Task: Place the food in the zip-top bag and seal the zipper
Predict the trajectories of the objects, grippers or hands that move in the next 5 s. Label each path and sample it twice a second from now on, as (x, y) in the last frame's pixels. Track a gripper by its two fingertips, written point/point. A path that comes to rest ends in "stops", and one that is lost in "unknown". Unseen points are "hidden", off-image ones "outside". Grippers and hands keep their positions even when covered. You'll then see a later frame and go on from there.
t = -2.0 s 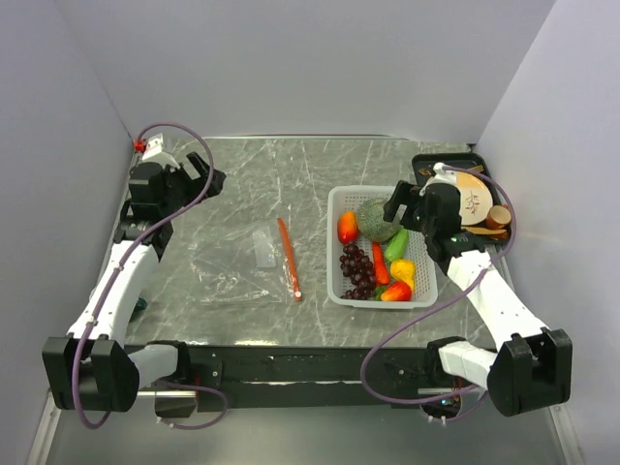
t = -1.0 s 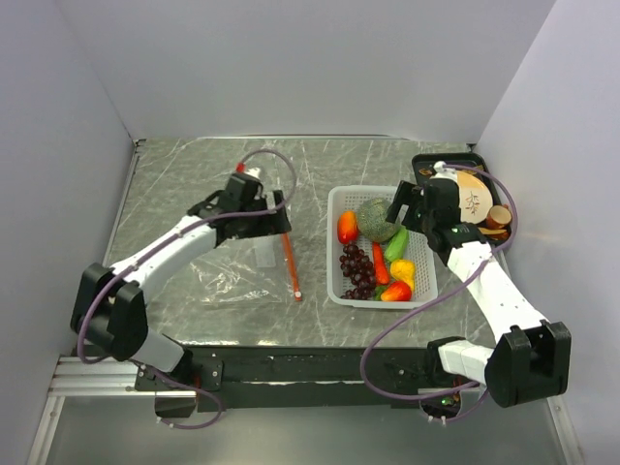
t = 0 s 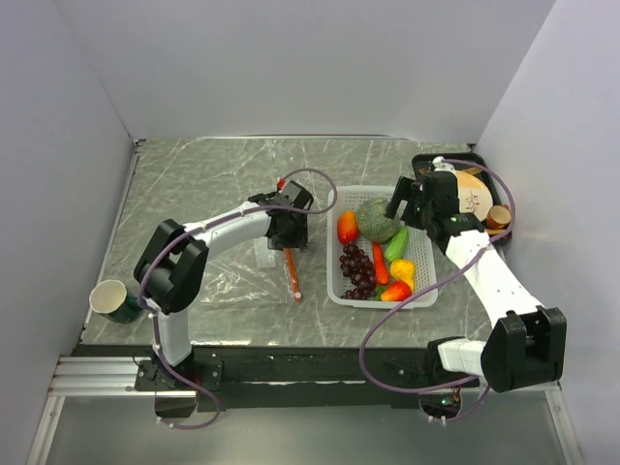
clear zip-top bag with orange zipper: (244, 265) (244, 266) (244, 266) (245, 266) (246, 266) (246, 266) (247, 266) (248, 264) (254, 256) (259, 250) (261, 246)
robot's left gripper: (283, 249)/(302, 248) (285, 255)/(300, 255) (289, 257)/(294, 256) (292, 255)/(292, 255) (294, 247)/(294, 247) (282, 256)/(299, 256) (291, 259)/(294, 259) (293, 256)/(293, 256) (291, 240)/(291, 240) (294, 230)/(294, 230) (295, 226)/(295, 226)
robot's right gripper: (389, 208)/(419, 218) (389, 211)/(419, 220) (391, 213)/(420, 223) (391, 214)/(420, 224) (389, 214)/(418, 224) (388, 214)/(417, 224) (387, 215)/(416, 225) (386, 215)/(415, 225) (365, 217)/(384, 226) (325, 212)/(341, 217) (300, 220)/(316, 223)

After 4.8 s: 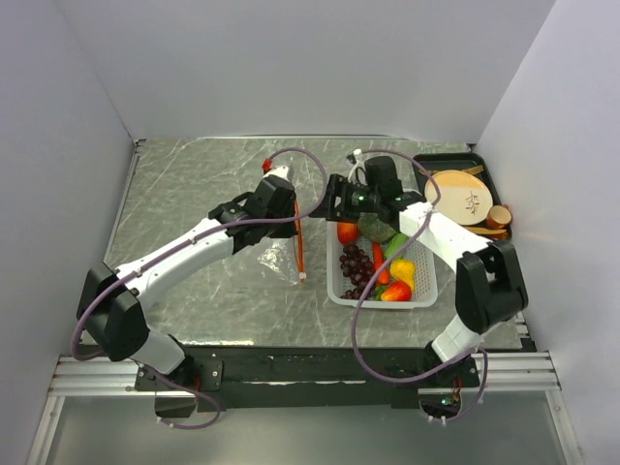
clear zip-top bag with orange zipper: (261, 247) (262, 245) (262, 236) (257, 225) (256, 223) (252, 224) (247, 225) stops
robot's left gripper: (295, 227)/(295, 227) (295, 226)/(295, 226) (286, 219)/(286, 219) (238, 211)/(238, 211) (237, 205)/(237, 205) (255, 207)/(255, 207) (264, 213)/(264, 213) stops
robot's right gripper: (309, 214)/(325, 218) (293, 218)/(309, 221) (295, 225)/(299, 226) (298, 216)/(298, 216) (297, 219)/(298, 219) (321, 193)/(340, 198) (388, 202)/(408, 213) (395, 204)/(413, 215) (391, 200)/(406, 210) (386, 200)/(401, 212) (388, 203)/(389, 203)

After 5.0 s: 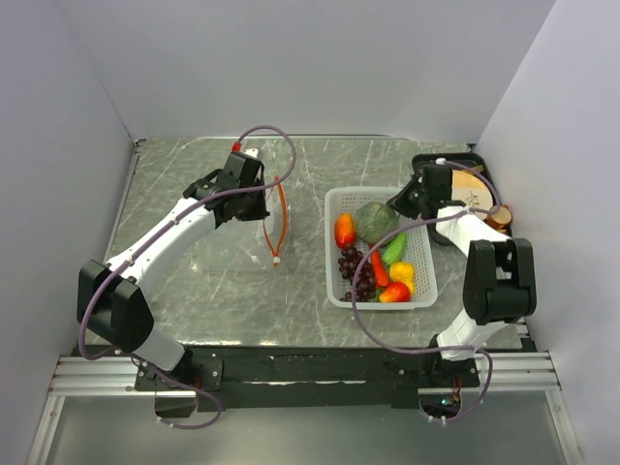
green netted melon: (376, 223) (376, 221) (375, 222) (375, 222) (376, 223) (377, 222) (389, 221) (388, 220) (375, 215) (341, 200) (312, 199)
robot's right gripper: (388, 203)/(388, 203) (385, 192)/(385, 192) (385, 202)/(395, 208) (388, 199)/(398, 208) (389, 198)/(398, 209) (392, 201)/(393, 202) (397, 195)/(397, 195) (395, 190)/(395, 190) (377, 185)/(377, 185) (341, 164)/(341, 164) (309, 168)/(309, 168)

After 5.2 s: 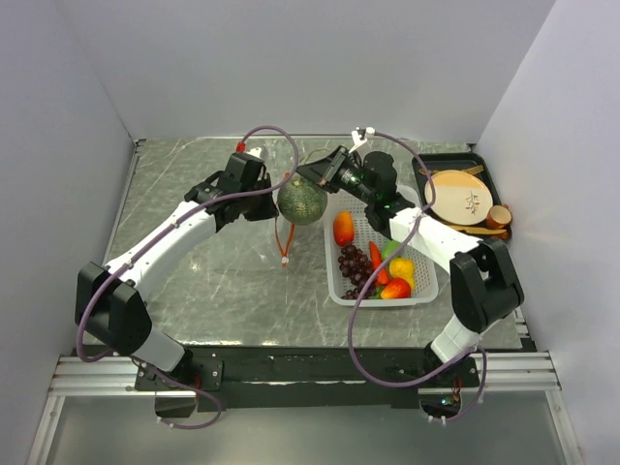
clear zip-top bag with orange zipper: (250, 224) (260, 223) (265, 221) (266, 219) (268, 218) (271, 217) (269, 218) (279, 215) stops
green netted melon: (302, 201) (302, 206) (306, 212) (306, 208) (302, 192) (299, 210) (297, 214) (297, 205) (296, 208) (294, 215) (288, 211)
robot's left gripper: (277, 213)/(277, 213) (278, 211)/(278, 211) (279, 207)/(279, 207) (280, 205)/(280, 205) (282, 205)/(282, 205) (279, 199)/(279, 199) (281, 200)/(281, 200) (285, 195)/(285, 195) (287, 194)/(287, 194) (286, 190)/(286, 190) (288, 187)/(288, 187)
robot's right gripper: (298, 168)/(298, 168) (295, 174)/(295, 174) (299, 184)/(299, 184) (300, 176)/(300, 176) (303, 165)/(303, 165) (296, 178)/(296, 178) (293, 186)/(293, 186) (294, 181)/(294, 181) (290, 182)/(290, 182) (289, 188)/(289, 188) (286, 185)/(286, 185)

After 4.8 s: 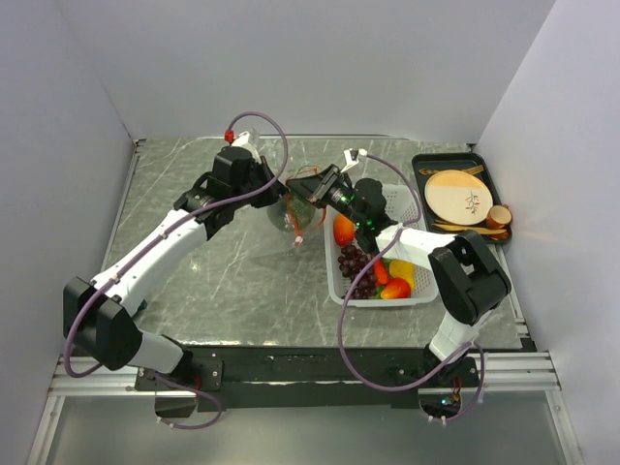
clear zip-top bag with orange zipper: (283, 214) (279, 218) (279, 220) (278, 221) (272, 219) (268, 220) (271, 218) (278, 216) stops
green netted melon: (291, 208) (284, 216) (284, 218) (282, 219) (274, 219) (267, 219) (270, 216) (278, 216) (274, 221) (266, 227) (266, 227)
robot's left gripper: (288, 190)/(288, 190) (285, 187)/(285, 187) (279, 189)/(279, 189) (277, 187)/(277, 187) (268, 184)/(268, 184) (260, 184)/(260, 184) (259, 185)/(259, 185) (273, 207)/(273, 207) (269, 195)/(269, 195) (274, 204)/(274, 204) (276, 195)/(276, 195)
robot's right gripper: (288, 182)/(288, 182) (284, 194)/(292, 198) (303, 186)/(320, 188) (326, 213)/(334, 215) (312, 218)/(321, 221) (306, 217)/(316, 220) (305, 221)/(305, 221) (303, 196)/(303, 196) (305, 198)/(315, 200) (309, 192)/(323, 194) (305, 210)/(319, 214)

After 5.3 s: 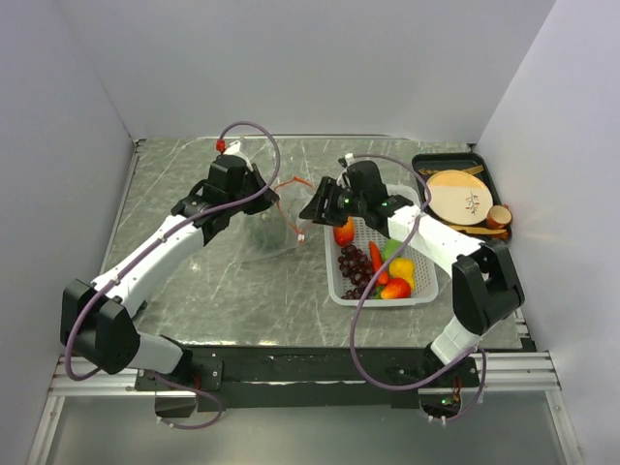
clear zip-top bag with orange zipper: (275, 220) (276, 220) (276, 220) (277, 220) (278, 220) (279, 218) (278, 217) (273, 207) (260, 167) (256, 193) (253, 216)
green netted melon: (266, 228) (268, 228) (268, 228) (268, 227) (268, 226) (268, 226) (267, 226) (264, 219) (256, 179) (249, 204) (242, 226)
robot's left gripper: (278, 197)/(278, 197) (280, 198)/(280, 198) (280, 198)/(280, 198) (281, 198)/(281, 198) (285, 195)/(285, 195) (289, 193)/(289, 193) (288, 190)/(288, 190) (278, 187)/(278, 187) (233, 151)/(233, 151) (237, 175)/(237, 175) (256, 187)/(256, 187)
robot's right gripper: (300, 215)/(312, 220) (300, 226)/(311, 232) (299, 227)/(307, 232) (333, 214)/(355, 220) (343, 232)/(364, 239) (334, 211)/(353, 217) (310, 211)/(324, 219) (301, 210)/(301, 210) (282, 164)/(282, 164) (278, 201)/(278, 201) (288, 228)/(289, 229)

